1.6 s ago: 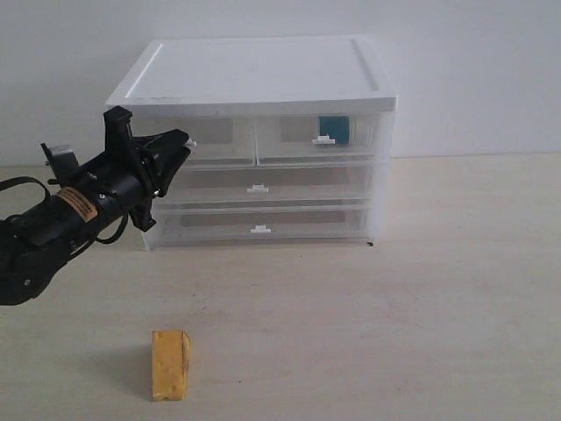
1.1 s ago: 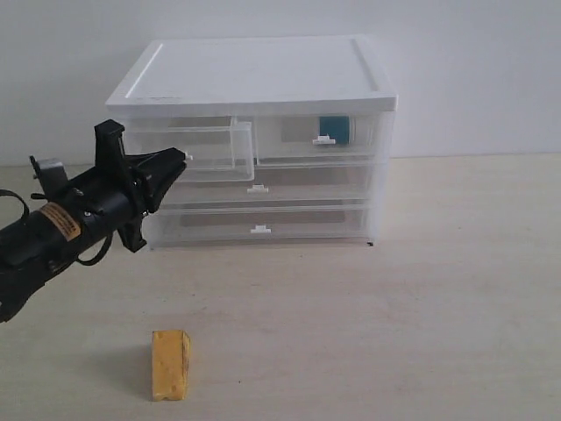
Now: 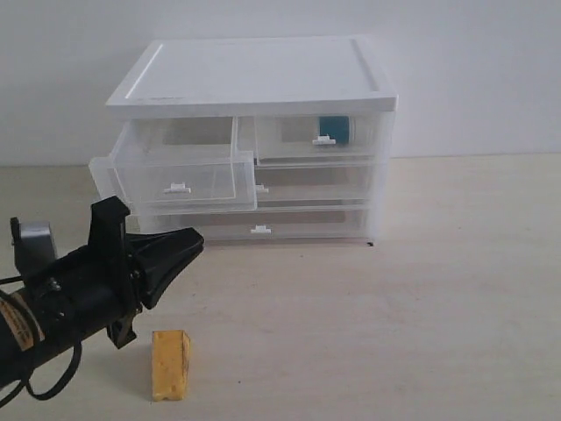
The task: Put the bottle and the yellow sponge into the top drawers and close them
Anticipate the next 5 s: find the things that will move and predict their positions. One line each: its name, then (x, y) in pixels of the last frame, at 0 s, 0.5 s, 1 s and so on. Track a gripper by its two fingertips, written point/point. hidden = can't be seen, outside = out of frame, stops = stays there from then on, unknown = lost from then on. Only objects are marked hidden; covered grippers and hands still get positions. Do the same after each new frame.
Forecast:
yellow sponge: (171, 365) (171, 365) (171, 365) (171, 365) (171, 365) (171, 365) (171, 365) (174, 351) (183, 316) (181, 160) (179, 112)
robot's left gripper: (190, 198)/(190, 195) (188, 203)/(189, 201) (207, 138)/(209, 138) (73, 126)/(77, 127) (20, 229)/(24, 229) (86, 296)/(102, 296) (129, 301)/(165, 302) (135, 314)/(187, 316) (158, 314)/(187, 318) (158, 115)/(185, 135) (162, 67)/(181, 101)

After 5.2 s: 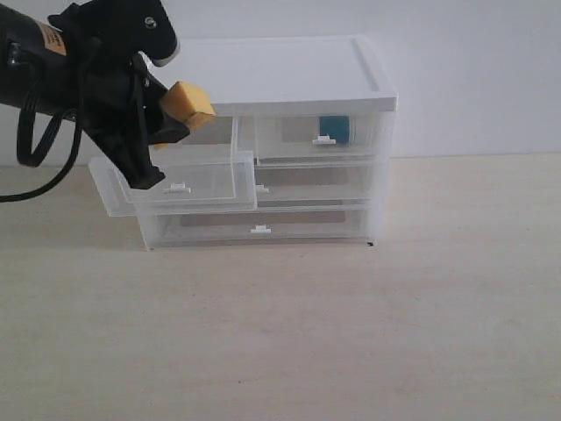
yellow sponge: (181, 114) (181, 133) (180, 152) (180, 168) (180, 168) (181, 164) (186, 146) (187, 143) (187, 137) stops
small clear plastic drawer: (177, 168) (177, 168) (177, 168) (177, 168) (177, 168) (179, 165) (186, 151) (188, 148) (191, 140) stops
robot's left gripper: (169, 63)/(186, 95) (167, 72)/(183, 102) (171, 81)/(193, 117) (150, 103)/(152, 106) (167, 184)/(169, 187) (189, 140)/(192, 143) (195, 92)/(198, 94) (183, 100)/(186, 102) (188, 100)/(191, 102) (169, 87)/(172, 88) (36, 58)/(39, 57)

